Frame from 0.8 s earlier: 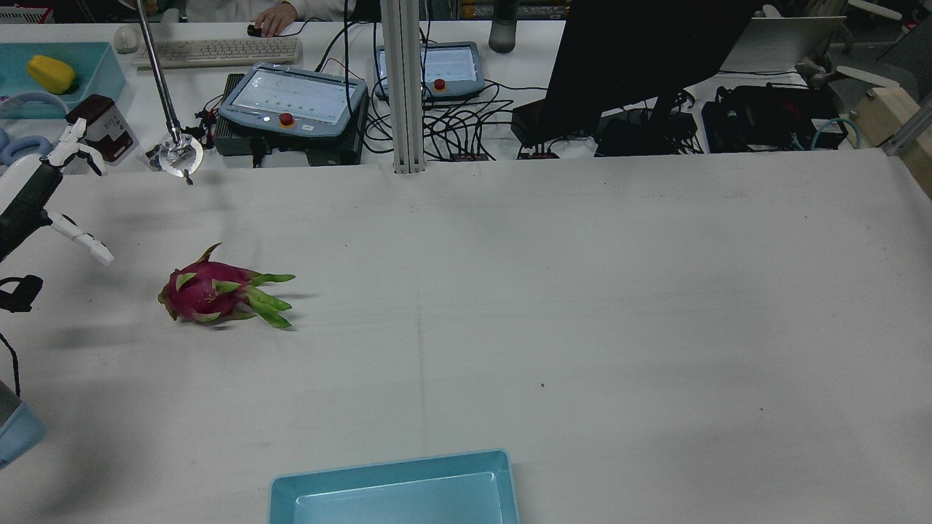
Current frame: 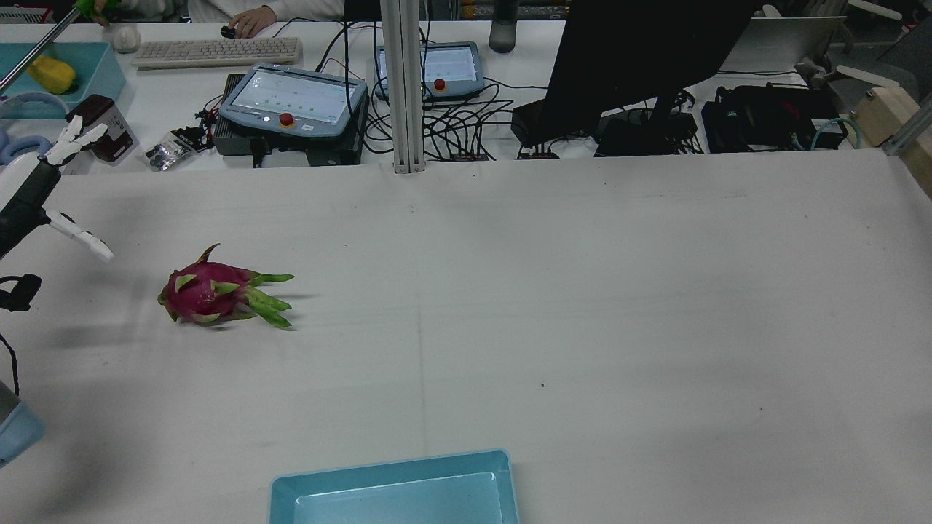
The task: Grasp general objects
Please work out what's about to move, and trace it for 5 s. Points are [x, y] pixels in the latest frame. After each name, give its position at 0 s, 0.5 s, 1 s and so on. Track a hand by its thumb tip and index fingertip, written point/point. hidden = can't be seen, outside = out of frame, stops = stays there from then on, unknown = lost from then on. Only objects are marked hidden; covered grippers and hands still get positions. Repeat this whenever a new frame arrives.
five-fingered robot hand: [111, 258]/[105, 128] [111, 256]/[105, 127] [111, 255]/[105, 126] [117, 254]/[115, 122] [128, 254]/[132, 116] [138, 253]/[148, 111] [144, 266]/[182, 109] [185, 308]/[229, 167] [210, 340]/[259, 211] [206, 347]/[249, 222] [206, 346]/[237, 229]

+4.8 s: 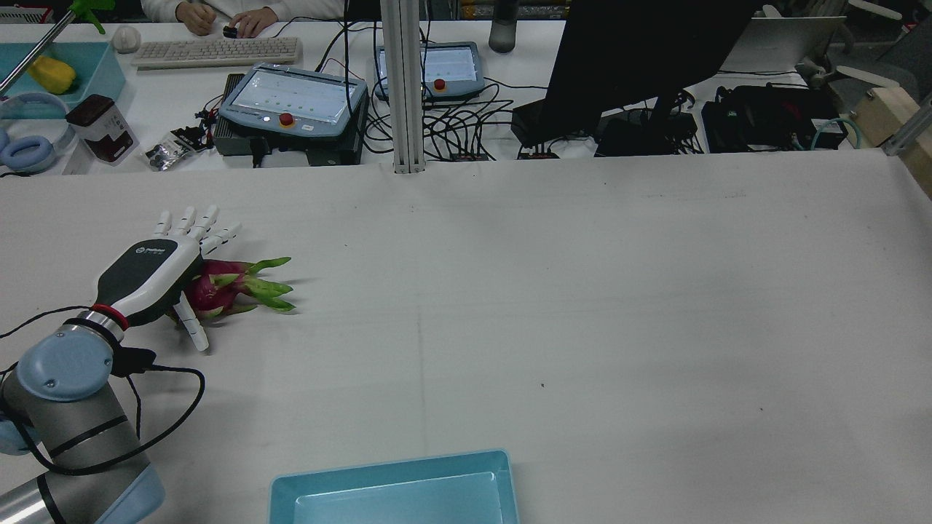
pink dragon fruit: [221, 288] [221, 285] [221, 282] [221, 278] [222, 262] [220, 237] [251, 218] [329, 311] [369, 373] [391, 421] [411, 469]
five-fingered robot hand: [204, 348]/[240, 226] [208, 345]/[233, 233] [212, 341]/[225, 241] [217, 338]/[218, 248] [221, 321]/[219, 233] [217, 302]/[227, 202] [231, 291]/[286, 165] [282, 393]/[370, 272] [314, 456]/[411, 338] [332, 483]/[432, 390] [349, 506]/[452, 442]

